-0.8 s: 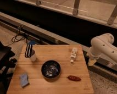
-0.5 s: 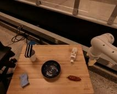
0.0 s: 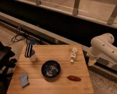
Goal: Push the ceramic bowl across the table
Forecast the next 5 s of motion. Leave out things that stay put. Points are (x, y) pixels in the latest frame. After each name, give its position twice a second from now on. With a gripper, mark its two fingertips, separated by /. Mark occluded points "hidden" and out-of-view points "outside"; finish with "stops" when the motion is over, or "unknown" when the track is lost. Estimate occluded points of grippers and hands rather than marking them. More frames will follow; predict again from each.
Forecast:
robot's right gripper: (89, 66)/(87, 55) (89, 66)/(87, 55) (89, 66)/(87, 55) (86, 65)/(84, 56) (83, 64)/(81, 58) (81, 62)/(79, 58) (78, 62)/(77, 59) (77, 63)/(76, 59) (77, 63)/(76, 59) (77, 63)/(76, 59) (73, 63)/(72, 60)

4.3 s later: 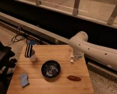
robot's right gripper: (78, 63)/(76, 60) (76, 63)/(75, 59) (69, 65)/(68, 61) (69, 65)/(68, 62) (69, 65)/(68, 62) (69, 65)/(68, 63) (68, 66)/(67, 63) (68, 66)/(67, 63) (68, 66)/(67, 63) (66, 67)/(65, 64) (66, 69)/(64, 67)

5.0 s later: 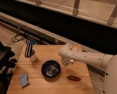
black ceramic bowl: (51, 70) (50, 70) (48, 70) (47, 71) (45, 71) (44, 72) (42, 72) (41, 72) (39, 73) (38, 73) (36, 74)
robot's right gripper: (66, 69)/(64, 67) (64, 73)/(62, 70) (62, 73)/(59, 69) (59, 70)/(59, 70) (56, 69)/(56, 69) (55, 68)/(54, 68) (53, 68)/(53, 67) (52, 67)/(52, 66) (51, 66)/(51, 65) (51, 68)/(50, 67) (47, 70)/(47, 69)

